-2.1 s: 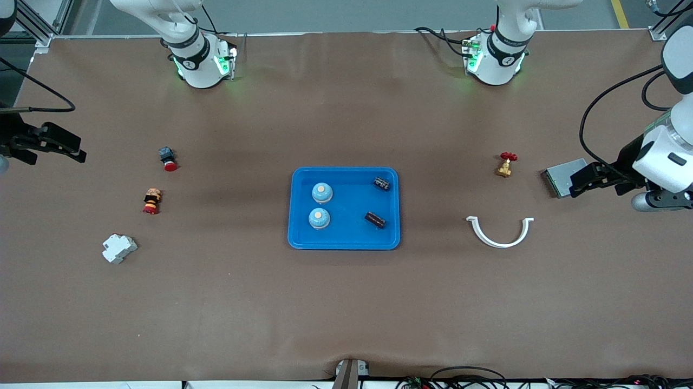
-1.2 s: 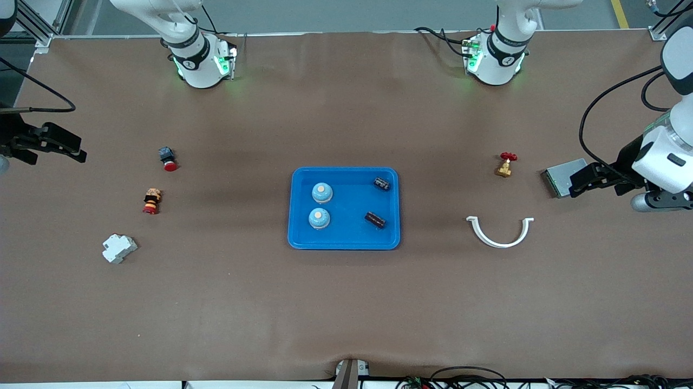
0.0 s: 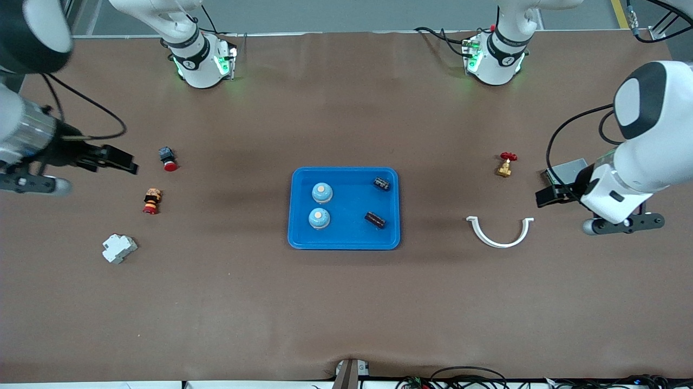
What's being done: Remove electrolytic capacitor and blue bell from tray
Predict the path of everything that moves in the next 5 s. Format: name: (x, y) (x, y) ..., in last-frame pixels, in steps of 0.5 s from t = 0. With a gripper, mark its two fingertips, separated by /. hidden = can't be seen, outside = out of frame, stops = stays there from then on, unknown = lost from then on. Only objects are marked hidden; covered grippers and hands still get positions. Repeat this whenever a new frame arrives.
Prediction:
light blue bell: (322, 192) (322, 192) (322, 192) (322, 192) (322, 192) (322, 192) (322, 192) (322, 193) (321, 195) (312, 200) (275, 203)
robot's left gripper: (540, 204)/(577, 200) (471, 198)/(505, 184) (419, 204)/(446, 184) (392, 219)/(413, 195) (380, 230)/(395, 205) (377, 236)/(392, 211) (375, 238)/(389, 214) (367, 237)/(381, 215) (367, 236)/(381, 215) (370, 231)/(376, 223) (368, 234)/(373, 225)
robot's right gripper: (98, 168)/(135, 170) (187, 173)/(218, 180) (250, 168)/(279, 177) (279, 178)/(305, 188) (301, 180)/(326, 191) (308, 181)/(332, 192) (313, 183)/(336, 194) (312, 185)/(336, 196) (313, 190)/(330, 196) (306, 195)/(322, 203) (263, 200)/(282, 206)

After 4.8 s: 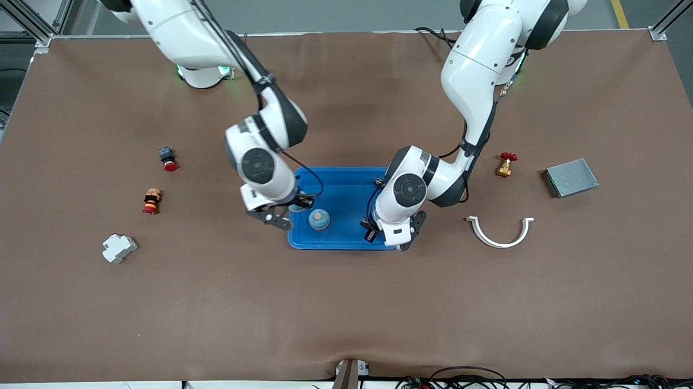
light blue bell: (296, 203) (240, 202) (220, 202) (210, 203) (202, 204) stops
dark brown electrolytic capacitor: (369, 226) (377, 226) (420, 215) (466, 211) (502, 209) (498, 210) (498, 210) (498, 210) (498, 210) hidden (498, 210)
robot's left gripper: (369, 233)/(374, 224) (378, 233)/(383, 224) (420, 222)/(429, 215) (483, 208)/(494, 204) (500, 212)/(510, 209) (496, 213)/(506, 210) (494, 212)/(505, 210) (493, 213)/(504, 210) (490, 208)/(518, 202) (472, 201)/(501, 185) (414, 203)/(431, 176)
robot's right gripper: (287, 198)/(305, 205) (230, 200)/(250, 203) (209, 200)/(229, 202) (208, 198)/(227, 199) (192, 203)/(210, 203) (191, 204)/(212, 204) (208, 196)/(236, 198) (250, 186)/(278, 192) (278, 197)/(305, 205) (294, 203)/(320, 213) (307, 203)/(332, 214)

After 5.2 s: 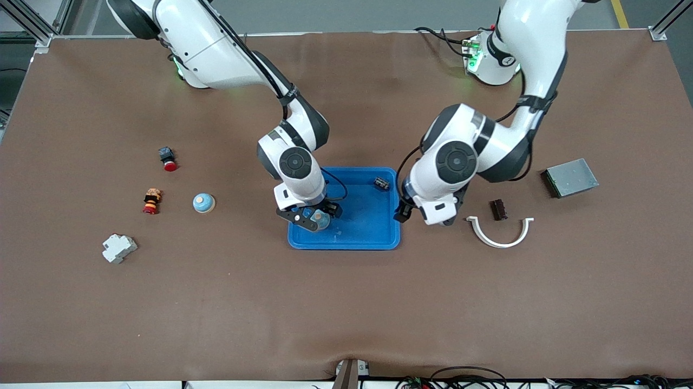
light blue bell: (318, 218) (318, 218) (318, 218) (318, 219) (318, 220) (316, 223) (301, 229) (266, 238) (223, 248) (191, 253) (182, 254)
robot's left gripper: (399, 211)/(412, 182) (382, 220)/(389, 192) (375, 216)/(382, 189) (374, 206)/(382, 180) (377, 201)/(386, 176) (378, 202)/(387, 177) (375, 202)/(384, 177) (376, 195)/(379, 185) (376, 195)/(379, 186) (391, 203)/(396, 193) (452, 218)/(459, 208)
robot's right gripper: (308, 203)/(333, 214) (310, 205)/(335, 216) (309, 208)/(334, 219) (307, 211)/(331, 222) (308, 212)/(331, 223) (312, 217)/(329, 225) (297, 222)/(315, 231) (256, 231)/(276, 238) (215, 244)/(235, 246) (178, 253)/(198, 252) (173, 254)/(192, 252)

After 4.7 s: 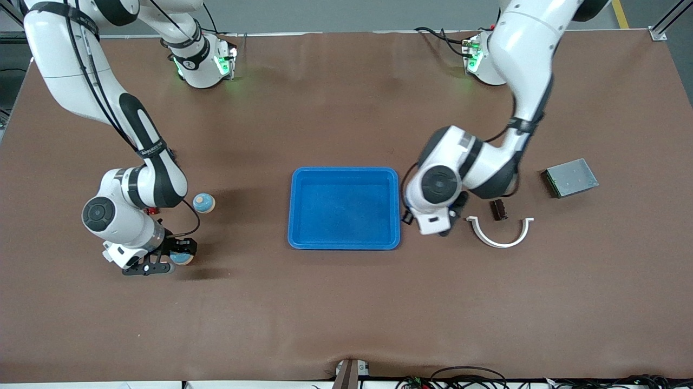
black electrolytic capacitor: hidden (505, 230) (506, 240) (510, 257) (509, 264) stops
robot's left gripper: (409, 209)/(415, 199) (474, 225)/(483, 216) (511, 251)/(520, 243) (506, 265)/(515, 257) (505, 271)/(513, 263) (501, 270)/(508, 261) (496, 272)/(501, 263) (495, 273)/(501, 264) (494, 281)/(508, 258) (521, 274)/(543, 256) (569, 253)/(599, 245)
robot's right gripper: (173, 254)/(193, 252) (174, 253)/(194, 251) (178, 252)/(197, 250) (179, 252)/(198, 250) (177, 251)/(202, 249) (171, 252)/(199, 249) (159, 249)/(188, 247) (125, 228)/(159, 226) (103, 217)/(140, 215) (77, 199)/(117, 198) (64, 184)/(105, 183)

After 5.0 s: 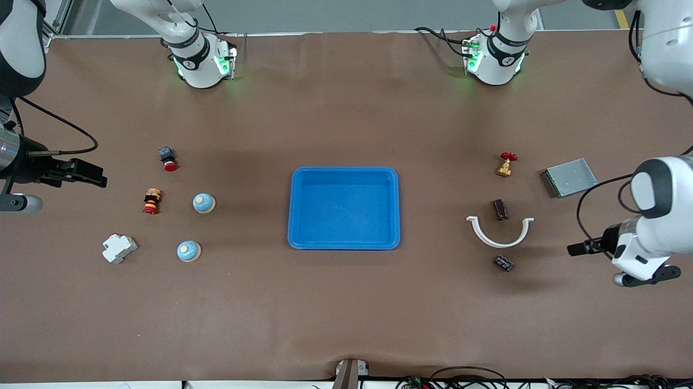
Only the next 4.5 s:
robot's left gripper: (571, 251)/(602, 244) (620, 220)/(657, 217) (623, 211)/(663, 210) (598, 203)/(639, 206) (604, 183)/(650, 186) (584, 176)/(629, 179) (568, 183)/(611, 183) (573, 176)/(616, 176) stops
robot's right gripper: (63, 183)/(104, 183) (61, 181)/(102, 181) (55, 178)/(97, 178) (47, 166)/(89, 167) (43, 162)/(86, 163) (47, 162)/(89, 163) (51, 161)/(92, 162) (55, 159)/(95, 160) (53, 158)/(93, 158) (47, 155)/(88, 156)

